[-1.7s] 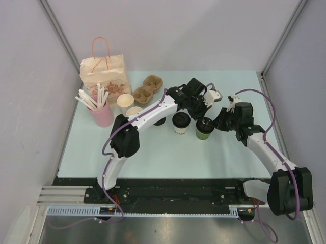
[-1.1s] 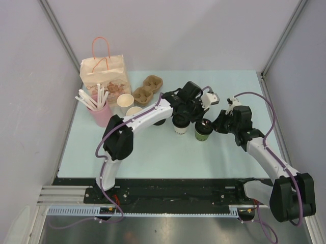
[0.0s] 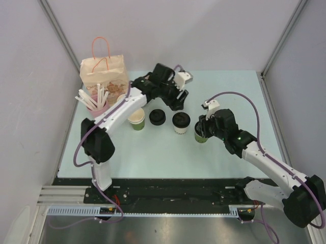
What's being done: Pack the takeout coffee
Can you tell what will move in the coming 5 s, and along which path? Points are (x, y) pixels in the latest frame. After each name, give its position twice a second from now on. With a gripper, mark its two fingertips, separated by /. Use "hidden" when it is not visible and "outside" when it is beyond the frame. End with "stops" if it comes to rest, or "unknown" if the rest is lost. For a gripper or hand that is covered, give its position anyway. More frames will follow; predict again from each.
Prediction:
green cup with black lid: (202, 132) (201, 131) (202, 130) (202, 129) (203, 129) (204, 129) (205, 130) (207, 132) (209, 133) (214, 133) (215, 133)
robot's left gripper: (177, 101)/(183, 109) (168, 104)/(174, 112) (178, 117)/(183, 123) (191, 117)/(195, 121) (197, 121)/(198, 122) (199, 122)/(199, 122) (200, 122)/(200, 122) (200, 126)/(202, 127) (203, 129)/(203, 129) (208, 135)/(208, 135) (203, 132)/(204, 132)
robot's right gripper: (198, 127)/(202, 125) (198, 128)/(201, 126) (199, 126)/(200, 125) (199, 125)/(200, 125) (200, 125)/(200, 125) (201, 125)/(202, 125) (201, 125)/(202, 125) (204, 127)/(204, 127) (206, 128)/(206, 128) (211, 127)/(211, 127) (210, 129)/(210, 129)

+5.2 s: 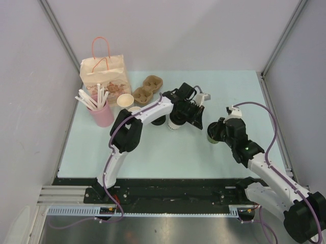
white cup with black lid: (176, 119) (168, 119) (176, 117) (172, 117) stops
robot's left gripper: (201, 128)/(202, 128) (198, 121)/(199, 122) (200, 120)/(201, 121) (205, 120)/(208, 123) (204, 125)/(207, 128) (202, 127)/(206, 130) (205, 126)/(208, 129) (207, 125)/(210, 127) (208, 125)/(210, 127) (209, 127)/(210, 127) (209, 128)/(209, 128)
robot's right gripper: (211, 129)/(211, 129) (214, 129)/(214, 129) (216, 128)/(217, 128) (215, 122)/(222, 123) (206, 130)/(211, 130) (207, 129)/(212, 129) (216, 125)/(222, 126) (228, 127)/(231, 128) (222, 128)/(226, 130) (223, 129)/(224, 130) (223, 130)/(223, 131)

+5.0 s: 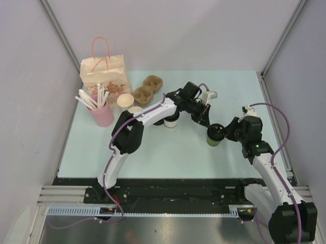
green cup with black lid: (215, 135) (215, 134) (214, 135) (213, 136) (213, 136) (212, 136) (211, 136) (211, 134) (211, 131) (211, 129) (210, 124)
robot's left gripper: (209, 128)/(209, 128) (209, 128)/(209, 128) (208, 127)/(209, 128) (204, 125)/(208, 128) (202, 120)/(207, 124) (199, 116)/(204, 120) (184, 100)/(190, 107) (155, 101)/(163, 108) (148, 98)/(157, 105) stops
robot's right gripper: (223, 130)/(224, 131) (222, 129)/(223, 129) (222, 131)/(222, 131) (219, 131)/(222, 131) (215, 131)/(224, 132) (211, 130)/(224, 130) (215, 143)/(215, 143) (213, 151)/(213, 151) (212, 142)/(212, 142) (215, 139)/(215, 139) (216, 134)/(216, 134)

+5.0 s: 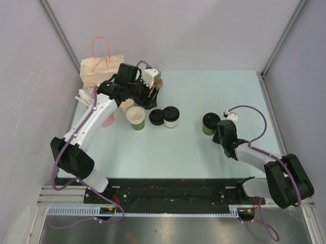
green cup with black lid: (210, 124) (208, 122) (202, 117) (199, 115) stops
paper bag with orange handles: (106, 80) (106, 80) (106, 80) (106, 80) (106, 80) (106, 80) (103, 74) (99, 66) (94, 56) (116, 49) (152, 79)
robot's left gripper: (148, 98)/(156, 105) (148, 97)/(156, 104) (148, 97)/(156, 104) (145, 95)/(154, 103) (129, 81)/(142, 91) (114, 62)/(129, 71) (118, 71)/(126, 77) (123, 77)/(123, 77) (120, 58)/(120, 58) (142, 54)/(142, 54) (170, 95)/(170, 95)
robot's right gripper: (216, 135)/(216, 135) (213, 131)/(213, 131) (207, 124)/(207, 124) (207, 120)/(207, 120) (214, 116)/(223, 119) (217, 118)/(228, 121) (217, 123)/(228, 126) (218, 124)/(228, 126) (218, 125)/(229, 127) (223, 123)/(234, 125) (236, 123)/(248, 128)

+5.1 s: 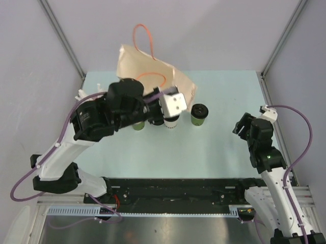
paper bag with orange handles: (155, 82) (176, 116) (192, 144) (192, 145) (194, 142) stops
robot's left gripper: (172, 102)/(172, 102) (191, 158)/(191, 158) (200, 168)/(200, 168) (202, 160)/(200, 170) (209, 123)/(210, 149) (155, 62)/(167, 73) (152, 87)/(158, 92) (147, 92)/(152, 95) (149, 96)/(153, 99) (149, 97)/(151, 98) (149, 97)/(150, 98)
robot's right gripper: (237, 123)/(250, 128) (243, 124)/(256, 130) (243, 125)/(257, 131) (243, 125)/(258, 131) (242, 126)/(256, 131) (239, 126)/(254, 131) (237, 126)/(252, 131) stops

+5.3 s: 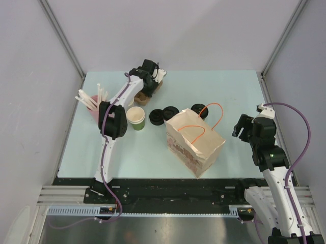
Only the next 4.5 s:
robot's left gripper: (149, 96)/(150, 97) (146, 95)/(149, 97) (147, 95)/(147, 95) (146, 91)/(146, 91) (146, 91)/(146, 91) (144, 91)/(147, 95) (144, 94)/(146, 97) (146, 97)/(146, 97) (146, 96)/(146, 96) (147, 90)/(147, 90)

